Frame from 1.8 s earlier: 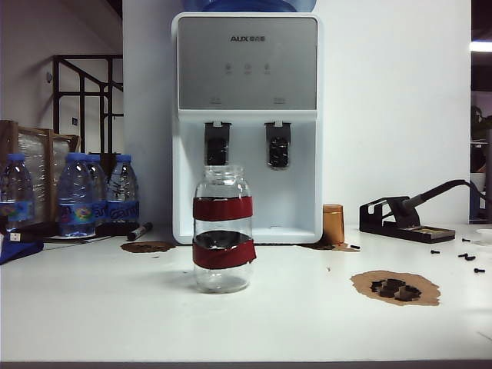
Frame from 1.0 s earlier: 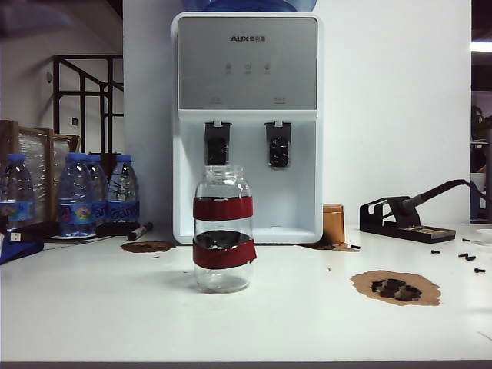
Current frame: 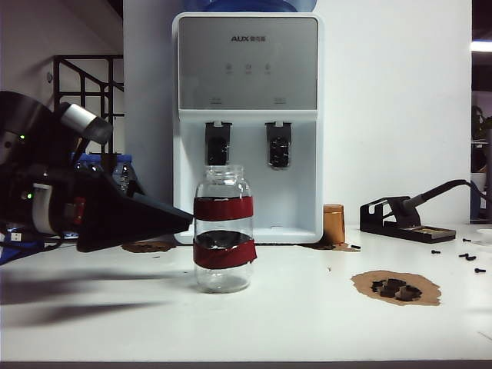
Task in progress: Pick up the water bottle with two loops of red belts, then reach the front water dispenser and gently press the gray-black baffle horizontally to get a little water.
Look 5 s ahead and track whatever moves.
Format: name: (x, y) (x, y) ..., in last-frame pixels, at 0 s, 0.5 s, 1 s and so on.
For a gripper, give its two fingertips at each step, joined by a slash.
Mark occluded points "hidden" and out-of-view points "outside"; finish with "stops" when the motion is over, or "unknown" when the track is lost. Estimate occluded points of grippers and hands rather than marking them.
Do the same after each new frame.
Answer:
clear bottle with two red bands: (223, 230) (227, 227) (227, 222) (224, 204) (219, 180) (212, 170) (212, 170) (220, 167) (224, 166) (222, 170) (218, 175)
robot's left gripper: (196, 219)/(190, 224) (222, 251)/(235, 271) (233, 254)/(247, 270) (226, 236)/(244, 251) (216, 208)/(237, 215) (208, 200)/(229, 203) (212, 203)/(234, 206) (216, 201)/(239, 205) (221, 196)/(244, 199) (218, 200)/(241, 203) (211, 204)/(234, 207)

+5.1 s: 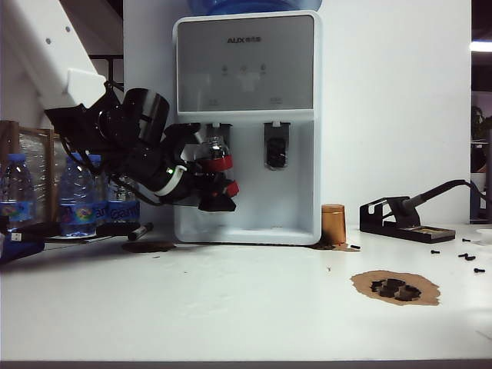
clear bottle with two red bands: (218, 175) (218, 175) (218, 175) (218, 175) (218, 175) (207, 162) (194, 156) (196, 159) (197, 183) (193, 213) (190, 229)
robot's left gripper: (211, 204)/(234, 207) (211, 204)/(234, 207) (211, 203)/(234, 207) (211, 203)/(234, 207) (211, 203)/(234, 207) (206, 192)/(229, 193) (195, 200)/(217, 200) (200, 194)/(221, 194) (209, 230)/(231, 240) (198, 257)/(217, 272) (193, 276)/(211, 292)

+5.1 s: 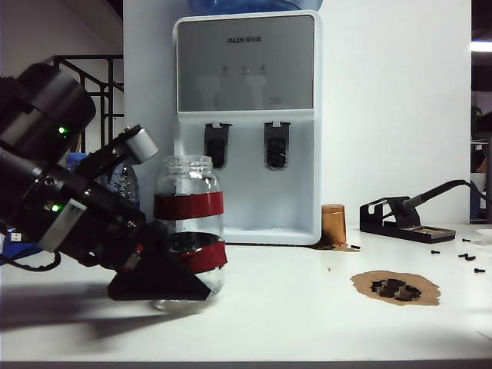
clear bottle with two red bands: (189, 231) (188, 237) stops
robot's left gripper: (193, 276)/(211, 292) (190, 271)/(217, 293) (182, 291)/(203, 314) (108, 280)/(123, 300) outside outside outside outside outside outside outside

